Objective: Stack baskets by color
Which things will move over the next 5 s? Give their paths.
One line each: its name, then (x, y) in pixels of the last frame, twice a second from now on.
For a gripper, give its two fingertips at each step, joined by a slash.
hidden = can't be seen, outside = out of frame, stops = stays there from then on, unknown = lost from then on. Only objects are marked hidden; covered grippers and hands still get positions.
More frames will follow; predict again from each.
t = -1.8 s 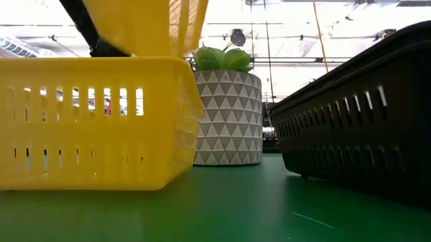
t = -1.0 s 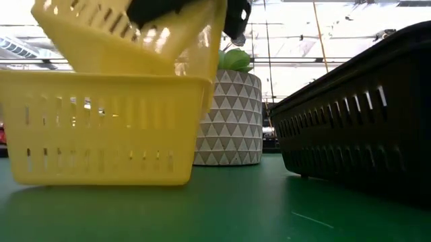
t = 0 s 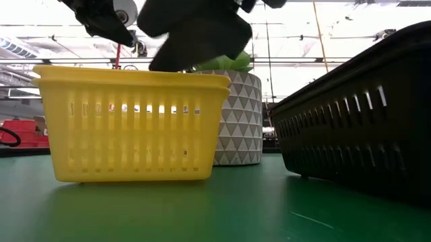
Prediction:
yellow plastic basket: (133, 120) (150, 118) (137, 112) (94, 85) (91, 63) (140, 57) (150, 94) (150, 114) (150, 127) (150, 137) (150, 137)
yellow plastic basket: (133, 129) (149, 127) (136, 121) (91, 93) (89, 69) (139, 61) (149, 97) (149, 116) (149, 129) (150, 139) (150, 139)
robot's left gripper: (133, 43)/(134, 39) (133, 40)/(133, 35) (133, 38)/(133, 33) (130, 28)/(128, 21) outside outside outside outside outside outside outside
robot's right gripper: outside/(152, 46) (159, 108)/(163, 110) (109, 76)/(112, 78) (63, 23)/(64, 24) (82, 17)/(83, 18) (133, 8)/(134, 9) (136, 65)/(136, 65) (139, 92)/(140, 92) (137, 105)/(141, 105) (124, 61)/(136, 63) (208, 40)/(213, 42)

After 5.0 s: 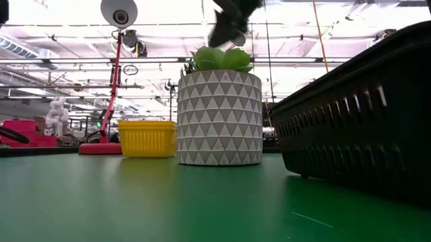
nested black plastic baskets: (370, 121) (370, 121) (370, 121) (370, 121) (370, 121) (370, 121) (370, 121) (376, 122) (385, 124) stops
black plastic basket: hidden hidden hidden hidden (251, 136) (287, 73) (323, 33) (352, 41) (377, 71) (386, 106) (387, 113)
robot's right gripper: (208, 40)/(213, 42) (252, 97)/(254, 97) (253, 118)/(253, 115) (251, 140)/(251, 136) (264, 134)/(264, 134) (306, 83)/(306, 83) outside outside outside outside outside

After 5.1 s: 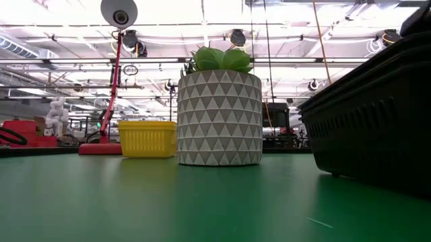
nested black plastic baskets: (387, 124) (374, 139) (348, 141) (342, 141) (341, 141) (341, 141) (341, 141) (341, 141) hidden hidden hidden
black plastic basket: (387, 113) (374, 133) (348, 136) (342, 137) (341, 137) (341, 137) (341, 137) (341, 137) hidden hidden hidden
red plastic basket: hidden hidden hidden hidden hidden hidden hidden (418, 133) (388, 125) (377, 122) (377, 122)
robot's right gripper: outside (428, 161)/(394, 156) (353, 138)/(346, 133) (356, 81)/(347, 84) outside outside outside outside (382, 114)/(341, 121) (407, 6)/(377, 32) outside/(412, 56)

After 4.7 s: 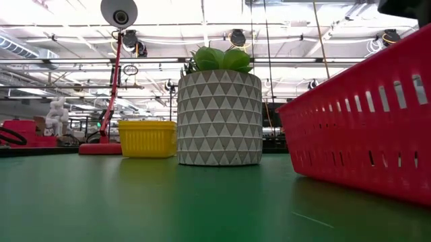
red plastic basket: (377, 122) (377, 122) (381, 123) (378, 100) (236, 19) (119, 1) (55, 40) (62, 39) (67, 51) (67, 56) (65, 62)
robot's left gripper: outside outside outside outside outside outside outside outside outside (38, 28)/outside (27, 66)/outside
robot's right gripper: outside (387, 52)/(354, 62) (361, 115)/(330, 116) (345, 131)/(343, 131) outside outside (88, 11)/(88, 11) (107, 39)/(107, 40) (118, 51)/(118, 51) (117, 52)/(118, 53) (110, 41)/(111, 42)

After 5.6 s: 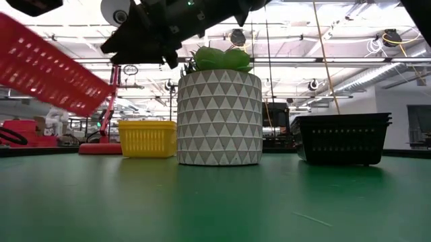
red plastic basket: (44, 66) hidden hidden hidden hidden hidden hidden (20, 125) (42, 127) (79, 130) (100, 132)
nested red plastic baskets: hidden hidden hidden hidden hidden hidden hidden (20, 134) (42, 135) (79, 136) (100, 138)
robot's left gripper: outside outside outside outside outside outside outside outside (71, 150)/(62, 153) (132, 143)/(128, 145) (136, 144)/(134, 146)
robot's right gripper: (105, 37)/(114, 48) (109, 43)/(121, 58) (117, 52)/(128, 66) (117, 52)/(128, 66) (117, 53)/(128, 66) (117, 53)/(128, 66) outside outside/(219, 20) (313, 40)/(307, 51) (359, 67)/(352, 62) (371, 89)/(365, 91)

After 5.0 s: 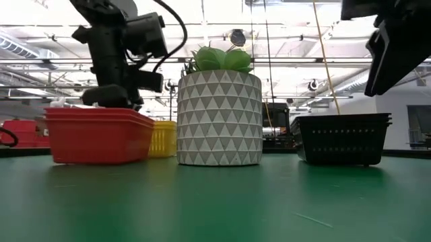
nested black plastic baskets: (341, 141) (341, 141) (341, 141) (341, 141) (328, 143) (294, 139) (265, 135) (258, 135) (254, 141) stops
black plastic basket: (341, 137) (341, 137) (341, 137) (341, 137) (328, 138) (294, 135) (266, 131) (259, 131) (254, 138) stops
red plastic basket: (100, 132) (103, 134) (112, 134) stops
nested red plastic baskets: (100, 138) (103, 138) (112, 138) stops
robot's left gripper: (136, 144)/(134, 146) (137, 144)/(136, 144) (157, 100)/(156, 98) (144, 36)/(142, 30) (135, 10)/(132, 2) outside outside outside outside outside (108, 13)/(105, 7)
robot's right gripper: (371, 89)/(365, 91) (365, 79)/(356, 89) (353, 101)/(343, 105) (363, 123)/(351, 124) (332, 134)/(330, 134) (296, 133)/(296, 133) (268, 122)/(268, 122) (259, 130)/(259, 130) (256, 129)/(255, 129) (279, 91)/(278, 95) (313, 67)/(309, 76)

